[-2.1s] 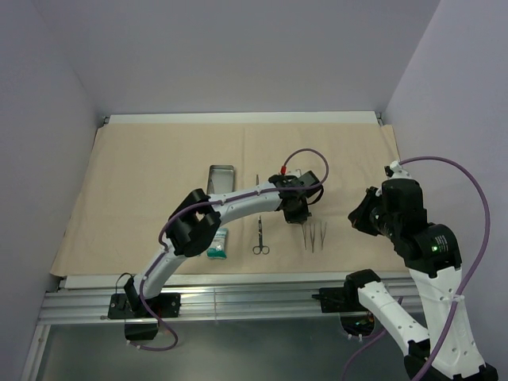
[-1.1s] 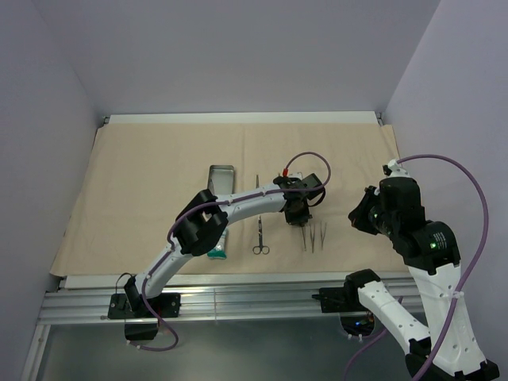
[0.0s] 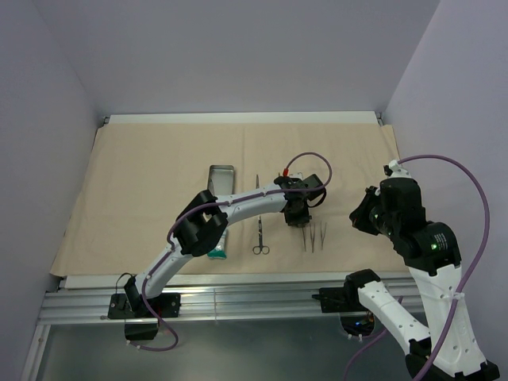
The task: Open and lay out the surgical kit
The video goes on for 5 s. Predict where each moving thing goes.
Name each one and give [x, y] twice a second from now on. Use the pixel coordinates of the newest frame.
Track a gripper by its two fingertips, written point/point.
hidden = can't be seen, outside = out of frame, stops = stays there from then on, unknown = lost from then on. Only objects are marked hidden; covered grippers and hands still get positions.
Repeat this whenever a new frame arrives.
robot's left gripper: [298, 226]/[302, 225] [299, 216]/[305, 215] [229, 162]/[244, 158] [213, 177]/[226, 174] [213, 190]/[223, 188] [215, 194]/[224, 192] [213, 196]/[220, 195] stops
robot's right gripper: [351, 214]/[351, 214] [350, 213]/[350, 213] [336, 198]/[336, 198] [330, 191]/[330, 191] stops

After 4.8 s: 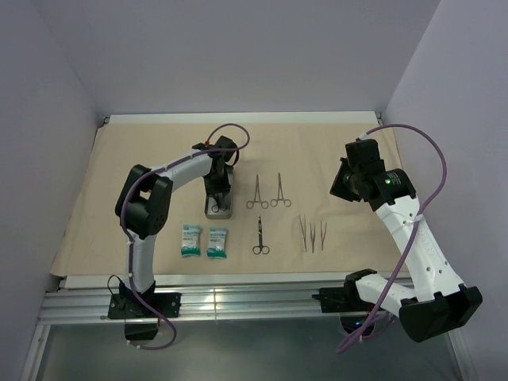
steel surgical scissors: [218, 198] [218, 198] [217, 197] [219, 187] [224, 187] [261, 217] [282, 234] [284, 237] stops
robot's left gripper: [216, 197]/[223, 196] [216, 198]/[221, 197] [218, 198]/[219, 198] [219, 189]/[221, 189] [223, 187]/[225, 187] [265, 210]/[267, 210] [282, 235]/[284, 235] [284, 238]/[285, 238] [283, 235]/[291, 234] [281, 203]/[284, 203] [192, 187]/[192, 187]
robot's right gripper: [333, 191]/[333, 191] [333, 191]/[333, 191] [333, 190]/[333, 190] [333, 190]/[333, 190] [334, 190]/[334, 190] [337, 186]/[337, 186] [342, 200]/[342, 200] [342, 202]/[342, 202] [342, 205]/[342, 205] [341, 203]/[341, 203] [332, 202]/[332, 202]

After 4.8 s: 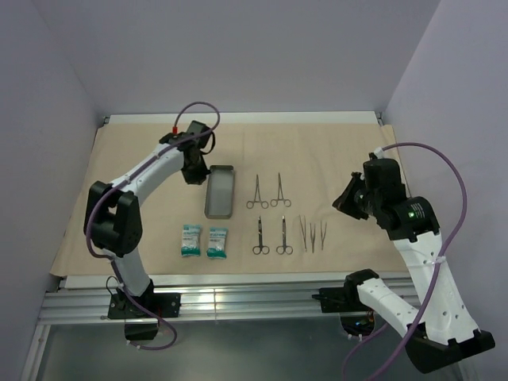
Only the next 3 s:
robot's left gripper: [201, 183]/[201, 183] [192, 195]/[192, 195] [199, 201]/[199, 201] [204, 204]/[204, 204] [203, 205]/[203, 205] [194, 164]/[201, 160] [209, 184]/[232, 175]
robot's right gripper: [334, 203]/[334, 203] [331, 196]/[331, 196] [330, 191]/[330, 191] [329, 191]/[329, 191] [330, 191]/[330, 191] [332, 187]/[332, 187] [312, 182]/[336, 191]

